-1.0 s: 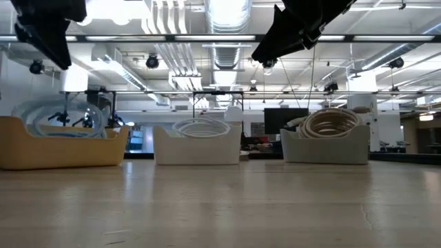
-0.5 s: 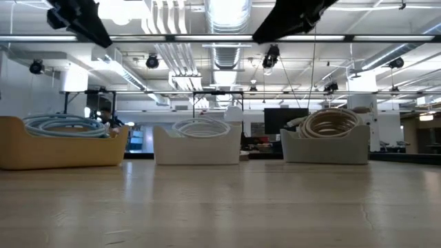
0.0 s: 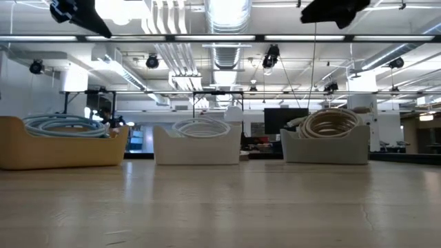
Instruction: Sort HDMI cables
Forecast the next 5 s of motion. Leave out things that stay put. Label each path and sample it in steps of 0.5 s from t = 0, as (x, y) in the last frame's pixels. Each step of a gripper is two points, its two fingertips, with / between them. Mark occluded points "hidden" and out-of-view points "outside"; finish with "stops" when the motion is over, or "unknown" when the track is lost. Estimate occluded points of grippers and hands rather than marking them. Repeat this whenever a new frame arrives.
robot's left gripper: (110, 34)/(110, 34) (119, 6)/(119, 6) (91, 1)/(91, 1) (96, 19)/(96, 19) (98, 31)/(98, 31) (99, 36)/(99, 36) stops
robot's right gripper: (301, 17)/(300, 22) (335, 14)/(332, 18) (359, 12)/(355, 16) (373, 17)/(369, 20) (372, 31)/(368, 33) (371, 51)/(366, 53) stops

